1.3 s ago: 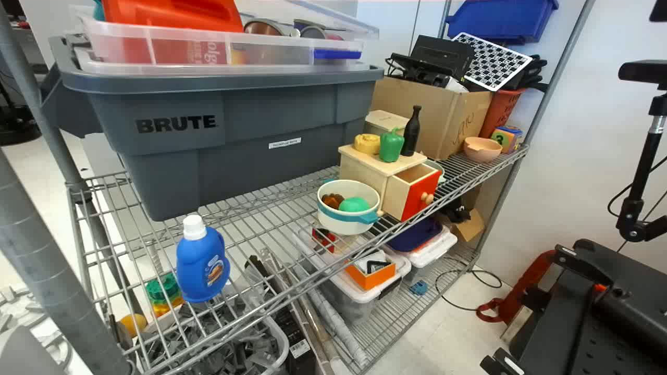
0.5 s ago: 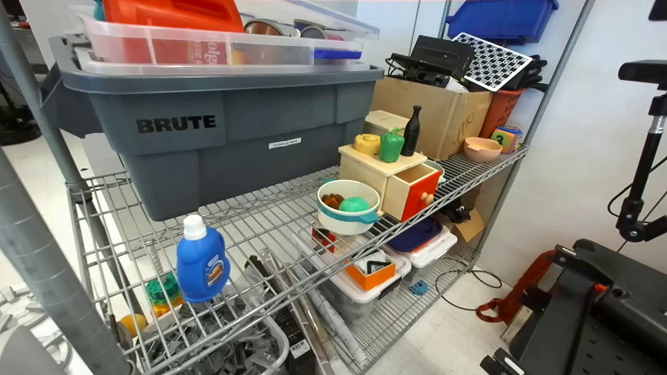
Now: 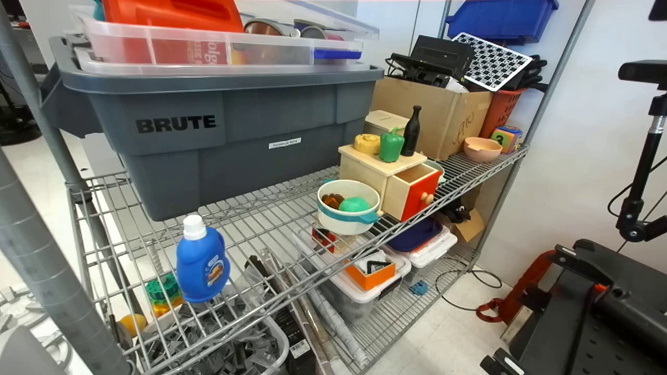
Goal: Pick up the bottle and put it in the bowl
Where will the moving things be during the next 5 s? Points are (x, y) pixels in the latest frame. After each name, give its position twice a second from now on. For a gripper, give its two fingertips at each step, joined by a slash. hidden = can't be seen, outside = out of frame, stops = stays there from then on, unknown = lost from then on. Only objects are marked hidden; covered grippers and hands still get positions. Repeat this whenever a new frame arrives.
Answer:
gripper: outside outside outside outside/(626, 1) (538, 19)/(502, 20) (522, 22)/(485, 24) (522, 22)/(485, 23) (521, 26)/(485, 29) (530, 48)/(495, 55) (535, 65)/(501, 74) (543, 78)/(509, 89)

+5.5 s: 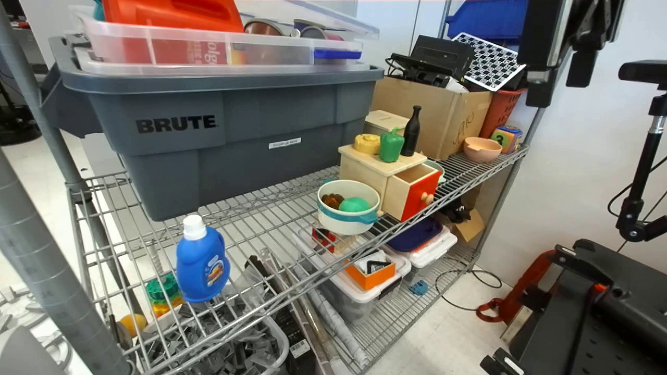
gripper: (575, 86)/(539, 105) (640, 70)/(602, 92) (627, 58)/(610, 70) (585, 87)/(567, 94) (572, 94)/(554, 105) stops

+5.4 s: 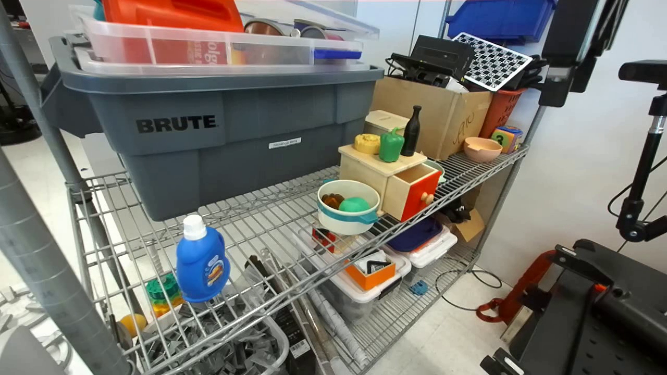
gripper: (572, 91)/(551, 105) (572, 91)/(551, 105) (572, 91)/(551, 105) (572, 91)/(551, 105) (572, 91)/(551, 105) (572, 91)/(551, 105) (572, 91)/(551, 105) (572, 91)/(551, 105) (572, 91)/(551, 105) (555, 90)/(540, 102) (538, 88)/(519, 96)

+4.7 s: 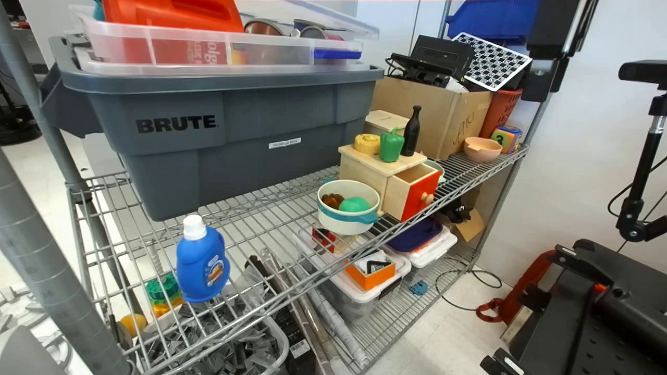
gripper: (547, 91)/(534, 101) (530, 91)/(509, 99) (506, 100)/(481, 107) (478, 96)/(451, 104) (468, 92)/(442, 103) (466, 94)/(441, 101) (465, 98)/(441, 107) (452, 101)/(428, 110) (442, 102)/(417, 110) (448, 98)/(422, 106) (449, 98)/(424, 105)

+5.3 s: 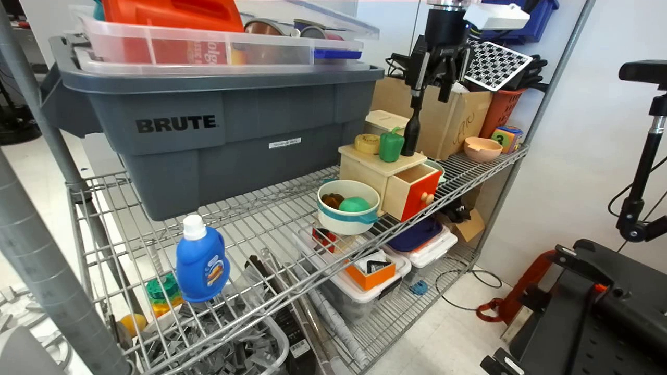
gripper: (442, 101)/(416, 108) (427, 108)/(403, 116) (426, 105)/(401, 113) (425, 105)/(401, 112) (416, 113)/(404, 117) (410, 115)/(409, 116) (414, 114)/(406, 116) (422, 105)/(401, 112) (429, 105)/(404, 112) stops

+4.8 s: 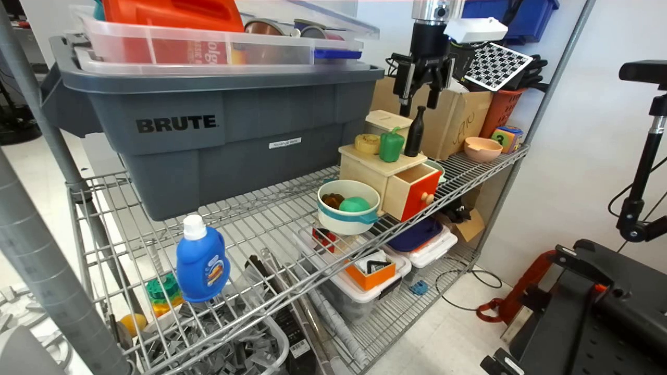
small black bottle: (415, 133) (415, 133) (415, 133) (414, 133) (414, 132) (416, 132) (418, 129) (421, 130) (425, 131) (428, 130) (432, 125)
gripper: (430, 107)/(406, 115) (431, 112)/(407, 120) (427, 117)/(410, 123) (418, 116)/(412, 118) (418, 117)/(413, 119) (420, 117)/(414, 119) (421, 113)/(416, 115) (424, 112)/(419, 115) (429, 111)/(424, 114) stops

